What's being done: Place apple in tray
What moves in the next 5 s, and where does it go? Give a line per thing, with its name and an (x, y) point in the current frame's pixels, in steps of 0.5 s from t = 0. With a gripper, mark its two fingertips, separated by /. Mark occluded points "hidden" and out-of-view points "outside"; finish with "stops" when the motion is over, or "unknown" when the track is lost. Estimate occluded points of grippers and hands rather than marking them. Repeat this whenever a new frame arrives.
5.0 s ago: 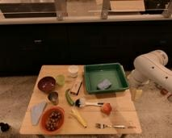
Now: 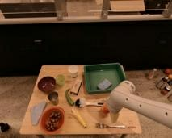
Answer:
red apple: (106, 109) (107, 108) (108, 107) (109, 107) (110, 106) (110, 106) (111, 105) (112, 104) (113, 104) (114, 103) (114, 103)
robot's right gripper: (115, 121)/(105, 102) (115, 122)/(104, 103) (114, 122)/(104, 104) (115, 123)/(104, 104) (115, 123)/(104, 105) (115, 123)/(105, 106) (114, 120)/(108, 110) (113, 116)/(111, 114) (114, 114)/(114, 113) (116, 108)/(115, 107) (116, 104)/(115, 102)

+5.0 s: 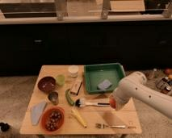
red apple: (114, 103) (114, 100) (114, 97) (113, 94) (113, 91) (113, 88) (112, 85) (112, 82) (112, 79) (111, 76) (111, 74)
robot's right gripper: (116, 104)/(115, 102) (116, 97)/(115, 96) (115, 92)/(114, 91) (114, 88)/(113, 87) (112, 85)/(111, 84) (111, 82)/(110, 81) (111, 80)/(110, 79) (112, 78)/(111, 77) (112, 76)/(111, 75) (112, 76)/(111, 75) (113, 76)/(111, 74)

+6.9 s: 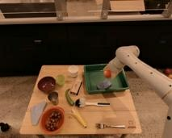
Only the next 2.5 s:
red apple: (108, 73) (107, 73) (105, 73) (104, 73) stops
robot's right gripper: (110, 74)/(109, 74) (108, 74)/(108, 73) (107, 74)/(106, 73) (106, 74)/(105, 73) (106, 75)/(105, 74) (108, 78)/(101, 72)

